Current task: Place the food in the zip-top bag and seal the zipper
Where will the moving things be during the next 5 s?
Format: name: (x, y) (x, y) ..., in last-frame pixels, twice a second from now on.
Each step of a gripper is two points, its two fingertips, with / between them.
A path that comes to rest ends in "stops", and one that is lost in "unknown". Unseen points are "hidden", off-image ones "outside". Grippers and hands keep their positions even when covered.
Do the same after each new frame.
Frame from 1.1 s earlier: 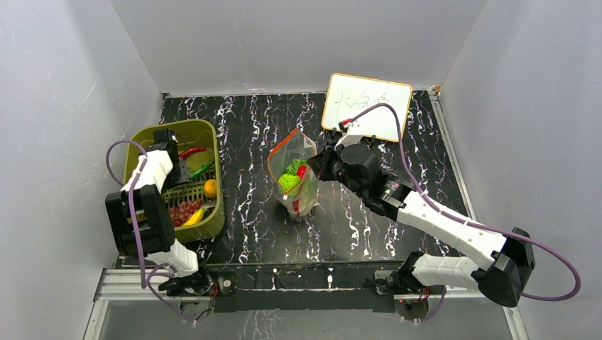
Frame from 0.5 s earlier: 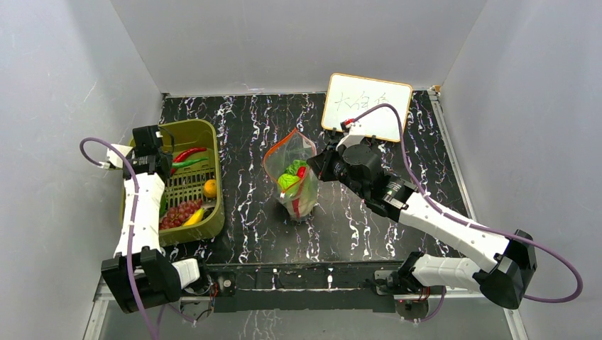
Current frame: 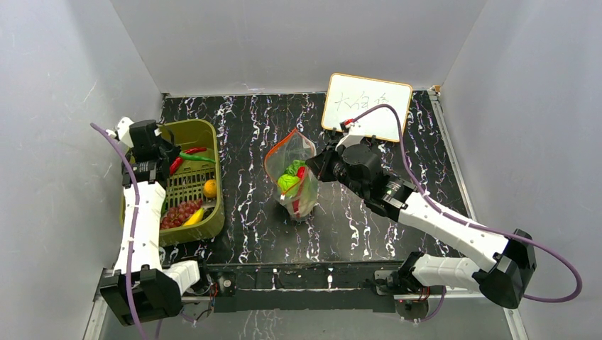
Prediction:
long green chili pepper: (184, 155) (202, 131) (229, 121) (256, 128) (275, 141) (280, 143) (278, 143) (281, 150) (275, 153) (269, 159) (259, 170)
robot's left gripper: (169, 152)/(171, 149) (194, 127)/(197, 126) (234, 116)/(237, 116) (263, 128)/(265, 129) (283, 151)/(285, 152) (281, 152)/(283, 153) (284, 158)/(287, 159) (277, 155)/(285, 158) (269, 149)/(279, 151) (246, 134)/(264, 132) (241, 138)/(258, 134)
robot's right gripper: (307, 161)/(307, 161) (300, 162)/(300, 162) (296, 161)/(296, 161) (294, 160)/(294, 160) (293, 158)/(293, 158) (293, 151)/(293, 151) stops

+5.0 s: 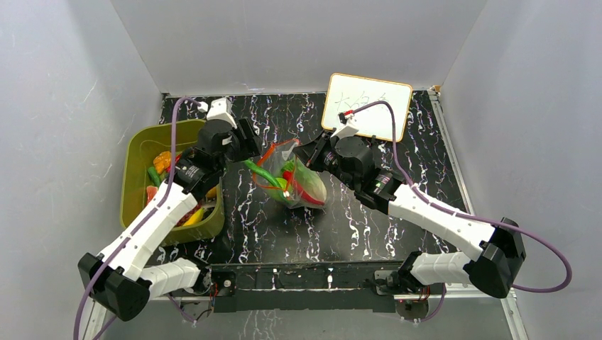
long green chili pepper: (259, 170) (257, 167) (257, 168) (259, 168) (261, 163) (267, 149) (266, 142) (287, 150) (292, 157) (297, 165) (297, 163)
clear zip-top bag with red zipper: (292, 177) (293, 177) (295, 177) (296, 177) (294, 177) (289, 173) (284, 160) (287, 160) (291, 163) stops
robot's left gripper: (243, 143)/(260, 139) (226, 136)/(247, 130) (217, 143)/(236, 134) (227, 154)/(239, 147) (239, 140)/(240, 139) (247, 119)/(248, 119) (249, 116)/(250, 116) (274, 127)/(275, 127) (274, 139)/(275, 139) (281, 147)/(282, 147) (288, 152)/(289, 152)
robot's right gripper: (294, 148)/(294, 148) (297, 149)/(297, 149) (300, 147)/(300, 147) (300, 148)/(300, 148) (297, 149)/(297, 149) (290, 139)/(290, 139) (290, 128)/(290, 128) (286, 124)/(286, 124) (283, 127)/(283, 127) (281, 129)/(281, 129) (280, 137)/(280, 137)

